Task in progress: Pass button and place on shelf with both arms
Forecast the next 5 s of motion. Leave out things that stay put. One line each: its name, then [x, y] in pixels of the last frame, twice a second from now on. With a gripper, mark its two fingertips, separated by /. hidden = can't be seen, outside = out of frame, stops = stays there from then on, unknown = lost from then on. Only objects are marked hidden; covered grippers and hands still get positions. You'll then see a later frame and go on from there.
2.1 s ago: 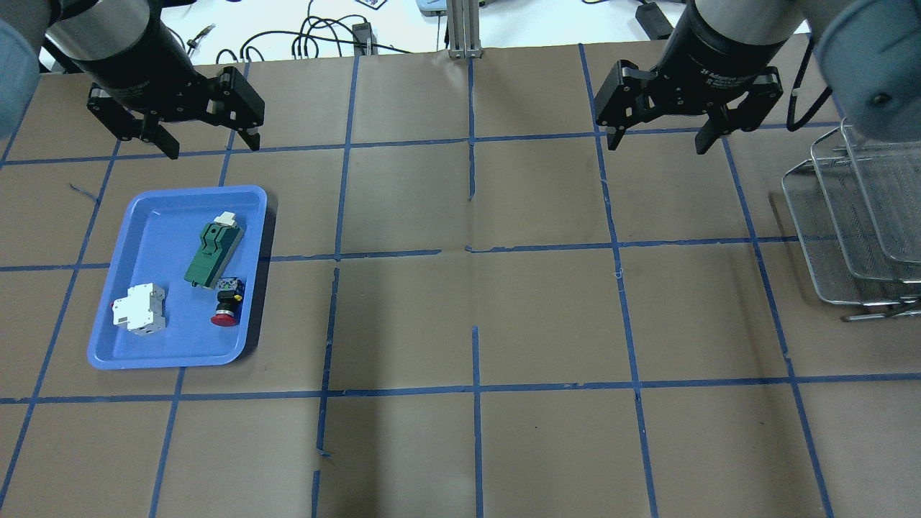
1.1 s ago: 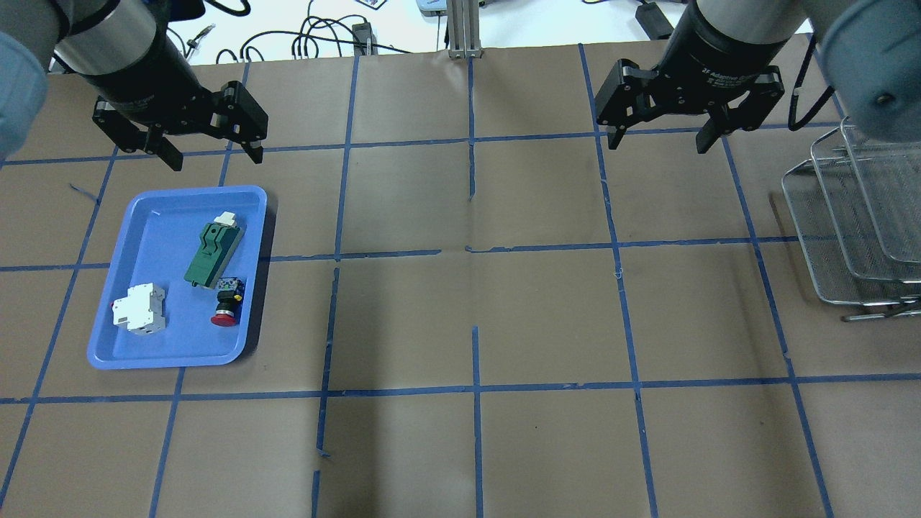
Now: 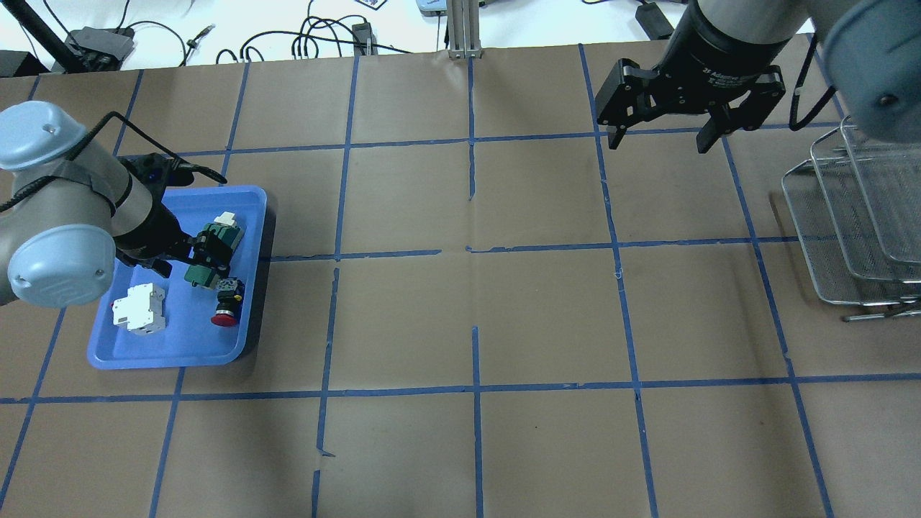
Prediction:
red and black push button: [227, 302] [227, 302] [227, 302] [227, 302] [220, 302] [213, 294] [247, 268] [304, 247] [383, 250] [408, 235] [419, 223]
robot's left gripper: [176, 285]/[227, 286] [180, 297]/[228, 296] [186, 302]/[232, 301] [190, 310]/[235, 308] [202, 313]/[231, 312] [205, 298]/[222, 298] [229, 277]/[247, 277] [307, 256]/[327, 258] [380, 264]/[401, 271] [392, 245]/[406, 262] [400, 224]/[412, 242]
robot's right gripper: [617, 141]/[699, 146] [617, 141]/[700, 146] [618, 142]/[700, 146] [618, 142]/[700, 147] [618, 142]/[700, 147] [618, 142]/[700, 147] [618, 145]/[700, 149] [617, 148]/[699, 152] [618, 148]/[699, 152] [621, 147]/[703, 151] [655, 136]/[736, 142]

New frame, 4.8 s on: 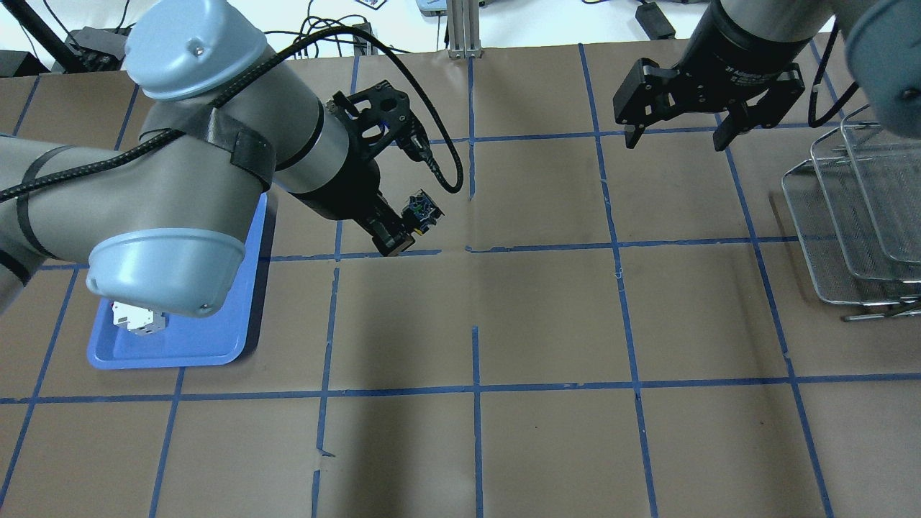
red and black push button: [412, 222] [432, 227] [446, 229] [449, 225] [452, 222] stops
robot's left gripper: [395, 227]/[408, 245] [413, 227]/[423, 247] [429, 232]/[439, 252] [433, 228]/[443, 247] [437, 225]/[447, 244] stops
robot's right gripper: [634, 141]/[716, 144] [664, 146]/[739, 166] [588, 154]/[651, 189] [522, 148]/[572, 196] [496, 159]/[536, 212] [476, 169]/[516, 213] [469, 184]/[508, 222] [461, 192]/[499, 227] [457, 197]/[493, 230] [456, 211]/[482, 235] [456, 212]/[475, 228]

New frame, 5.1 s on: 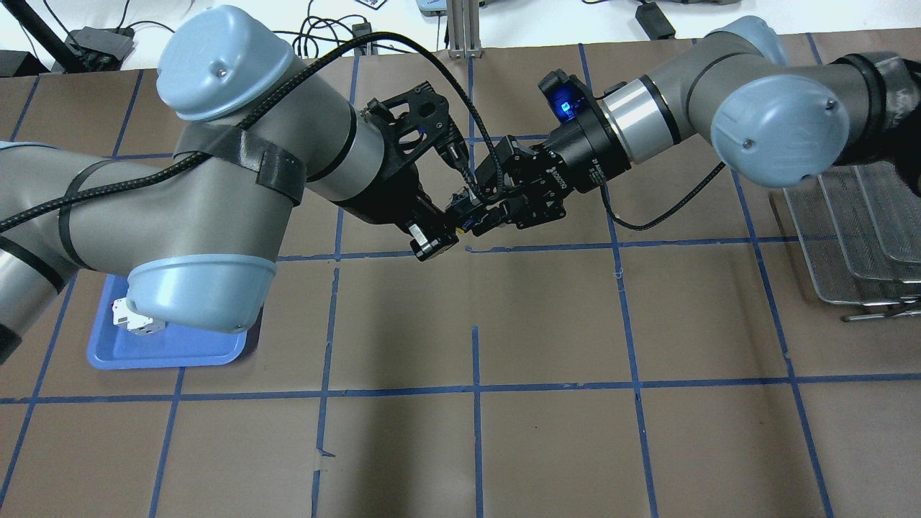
red and black push button: [458, 219] [456, 215] [457, 211] [535, 178] [692, 167] [880, 139] [917, 128] [919, 164] hidden hidden hidden
robot's left gripper: [441, 223]/[452, 242] [442, 219]/[453, 239] [428, 198]/[456, 250] [413, 186]/[445, 242] [357, 190]/[394, 240] [302, 199]/[354, 232] [248, 195]/[312, 216] [220, 199]/[291, 203] [197, 205]/[270, 208] [204, 174]/[277, 174] [208, 163]/[280, 163]
robot's right gripper: [456, 212]/[474, 227] [456, 209]/[471, 222] [460, 205]/[474, 217] [536, 175]/[551, 186] [729, 162]/[748, 168] [909, 124]/outside outside outside outside outside [871, 153]/outside

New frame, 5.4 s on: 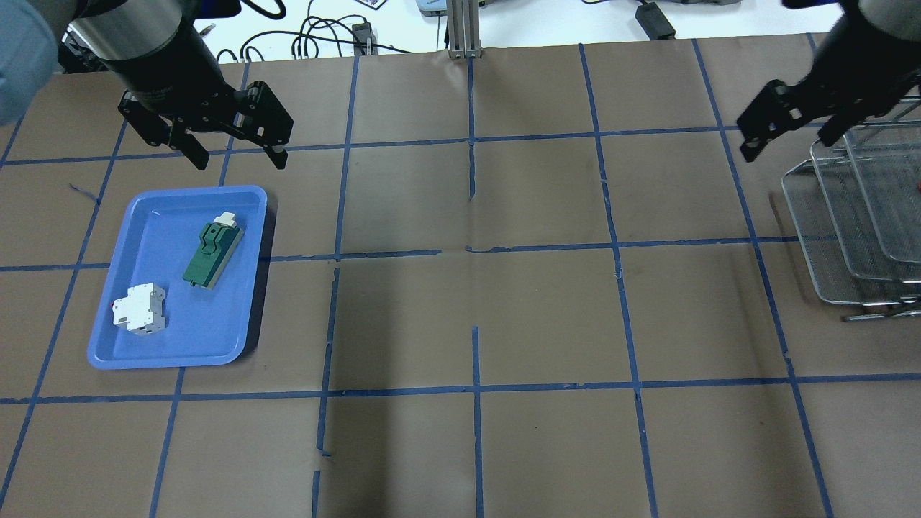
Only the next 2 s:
robot's right gripper: [730, 158]/[805, 144] [654, 168]/[732, 155] [662, 181]/[747, 179] [674, 180]/[764, 182] [675, 180]/[764, 181]

